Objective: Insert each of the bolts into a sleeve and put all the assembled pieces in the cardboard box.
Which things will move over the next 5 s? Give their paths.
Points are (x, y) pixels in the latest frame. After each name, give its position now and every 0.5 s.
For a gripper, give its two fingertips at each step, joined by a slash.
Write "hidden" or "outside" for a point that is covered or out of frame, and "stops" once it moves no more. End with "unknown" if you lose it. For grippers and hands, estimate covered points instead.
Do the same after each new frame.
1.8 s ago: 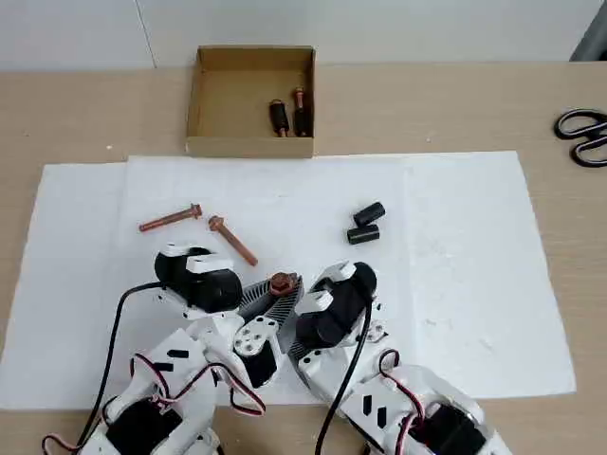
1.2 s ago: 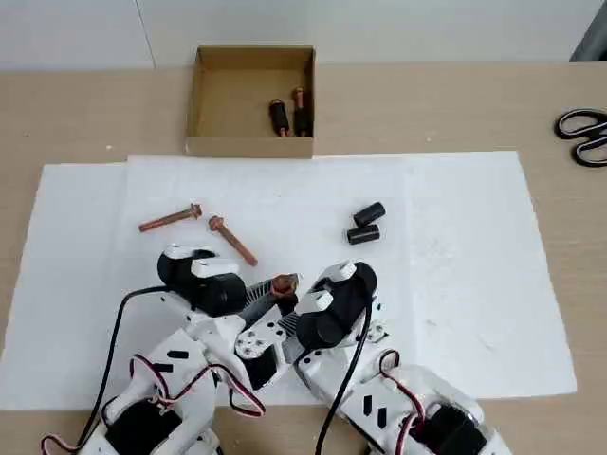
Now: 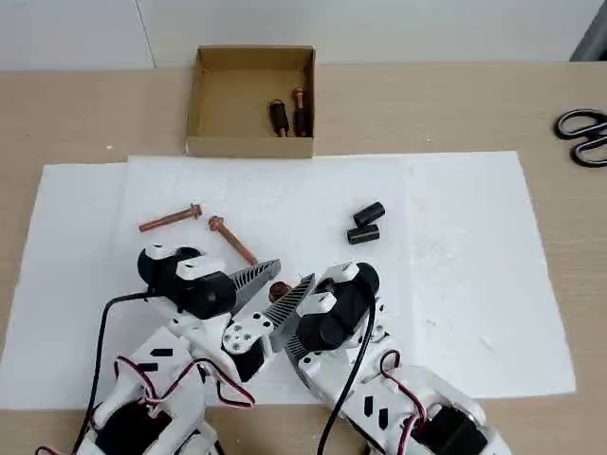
copper bolt: (284, 302) (299, 294) (339, 253) (341, 200) (302, 140) hidden hidden hidden hidden hidden (287, 118)
black sleeve: hidden (302, 302) (340, 261) (342, 207) (302, 146) hidden hidden hidden hidden hidden (287, 119)
bolt with black sleeve: (279, 118) (279, 118) (279, 118) (279, 118) (279, 118) (276, 118) (271, 118) (267, 118) stops
left gripper: (279, 262)/(313, 275) (235, 203)/(243, 204) (214, 174)/(222, 175) (205, 168)/(213, 168) (204, 172)/(212, 172) (204, 173)/(212, 173) (204, 176)/(212, 176) (204, 179)/(212, 179) stops
right gripper: (279, 311)/(297, 302) (291, 307)/(311, 300) (328, 267)/(350, 261) (328, 214)/(351, 207) (292, 147)/(312, 141) (274, 118)/(293, 112) (274, 116)/(294, 110) (274, 113)/(294, 108) (288, 119)/(307, 113) (304, 126)/(324, 120) (320, 138)/(340, 132)

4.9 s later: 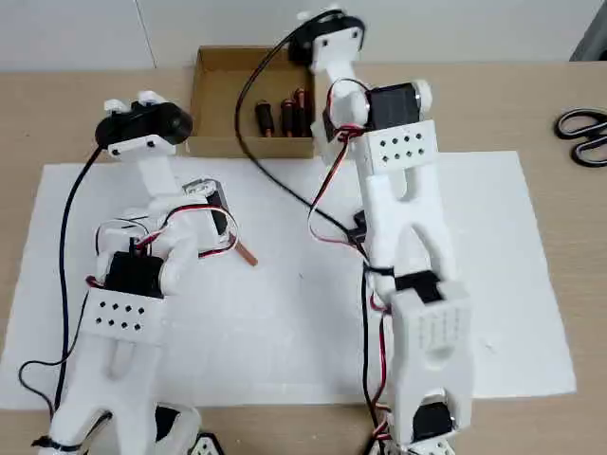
left gripper: (204, 182)/(212, 182) (205, 188)/(213, 187) (205, 195)/(214, 193) (204, 202)/(212, 198) (203, 221)/(225, 208) (217, 242)/(255, 215) (212, 242)/(247, 215) (209, 242)/(242, 215) (203, 242)/(237, 217) (200, 243)/(235, 221) (204, 242)/(234, 224)
right gripper: (318, 132)/(338, 126) (329, 162)/(348, 154) (339, 193)/(358, 182) (349, 225)/(367, 209) (363, 251)/(380, 231) (371, 262)/(389, 240) (372, 267)/(392, 243) stops

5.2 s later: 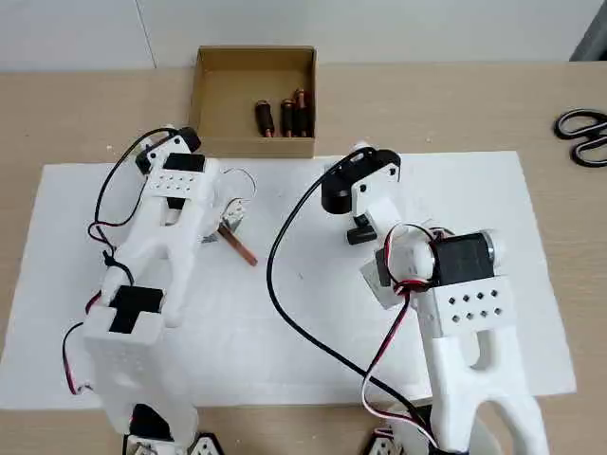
copper bolt: (232, 240) (225, 243) (224, 226) (222, 206) stops
left gripper: (206, 240)/(233, 225) (210, 235)/(224, 226) (209, 218)/(222, 209) (205, 196)/(219, 188) stops
right gripper: (373, 269)/(394, 246) (373, 269)/(394, 246) (374, 275)/(395, 252) (378, 296)/(397, 272) (371, 272)/(389, 247) (365, 256)/(379, 228) (365, 258)/(376, 229) (363, 245)/(372, 217) (357, 239)/(366, 211) (355, 238)/(364, 209) (354, 246)/(363, 216)

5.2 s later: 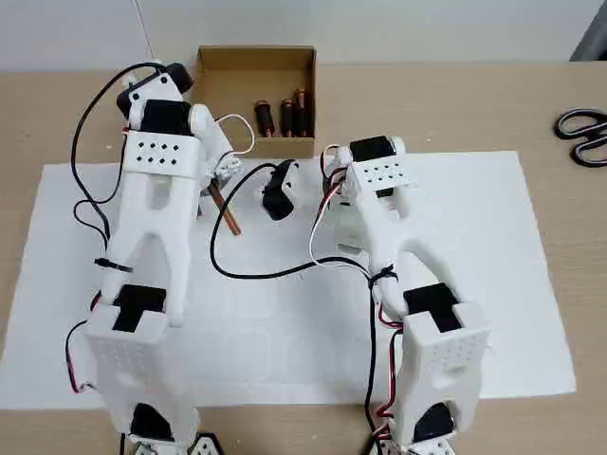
copper bolt: (221, 205) (221, 205) (221, 205) (221, 205) (218, 185) (210, 137) (203, 136) (198, 167) (192, 199) (215, 212) (245, 221)
black sleeve: hidden hidden hidden hidden hidden hidden hidden hidden (373, 263) (343, 272) (312, 283)
left gripper: (205, 195)/(219, 187) (205, 195)/(219, 187) (205, 195)/(219, 187) (205, 195)/(219, 187) (201, 174)/(215, 166) (192, 122)/(207, 114) (184, 119)/(199, 110) (178, 147)/(193, 139) (171, 176)/(186, 169) (194, 190)/(212, 182) (225, 200)/(244, 192)
right gripper: (354, 249)/(363, 219) (355, 258)/(363, 227) (357, 258)/(362, 235) (357, 256)/(362, 237) (358, 251)/(363, 234) (359, 242)/(365, 225) (359, 244)/(370, 229) (359, 253)/(375, 241) (359, 263)/(381, 254) (329, 274)/(353, 266) (298, 285)/(322, 277)

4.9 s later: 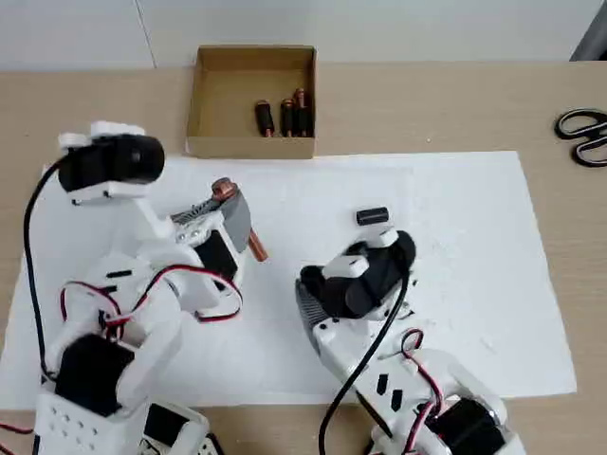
copper bolt: (239, 219) (268, 228) (278, 241) (288, 254) (294, 270) (301, 286) (307, 288) (310, 289) (309, 287) (327, 264) (324, 196)
black sleeve: (313, 282) (308, 289) (305, 291) (302, 292) hidden hidden hidden hidden (311, 293) (328, 271) (325, 203)
left gripper: (219, 198)/(238, 191) (249, 206)/(267, 199) (261, 217)/(280, 212) (272, 231)/(291, 228) (280, 253)/(299, 253) (287, 276)/(306, 278) (289, 275)/(318, 283) (283, 263)/(322, 275) (262, 232)/(310, 240) (218, 225)/(236, 226) (196, 221)/(207, 221)
right gripper: (299, 283)/(323, 276) (295, 291)/(319, 283) (291, 293)/(315, 285) (289, 295)/(312, 287) (291, 297)/(314, 289) (293, 300)/(316, 291) (297, 298)/(320, 289) (299, 297)/(322, 288) (297, 293)/(321, 286) (313, 265)/(337, 262) (309, 200)/(334, 195)

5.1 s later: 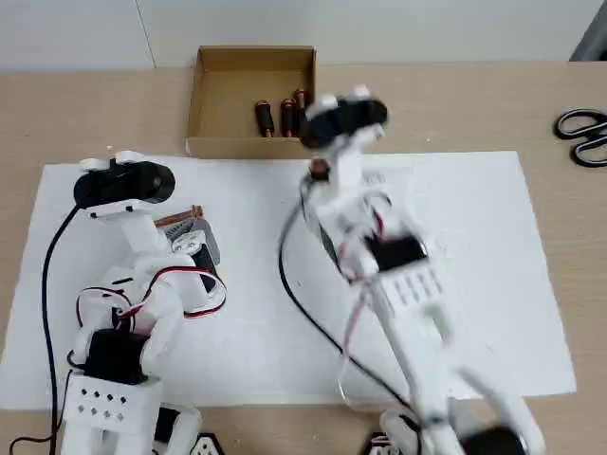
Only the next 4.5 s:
copper bolt: (287, 118) hidden hidden hidden hidden hidden hidden (285, 105) stops
copper bolt: (322, 181) hidden hidden hidden hidden hidden hidden (261, 114) stops
black sleeve: (323, 188) hidden hidden hidden hidden hidden hidden (267, 119) stops
bolt with black sleeve: (265, 118) hidden hidden hidden hidden hidden hidden (236, 121) stops
left gripper: (193, 220)/(204, 220) (195, 227)/(205, 227) (195, 236)/(206, 237) (194, 234)/(205, 235) (193, 247)/(204, 248) (193, 243)/(203, 244) (192, 239)/(202, 240) stops
right gripper: (306, 186)/(332, 180) (282, 136)/(304, 130) (261, 96)/(281, 89) (258, 74)/(289, 65) (261, 95)/(293, 85) (272, 107)/(302, 97) (283, 119)/(311, 109) (294, 132)/(321, 121) (327, 204)/(350, 184) (337, 180)/(361, 178)

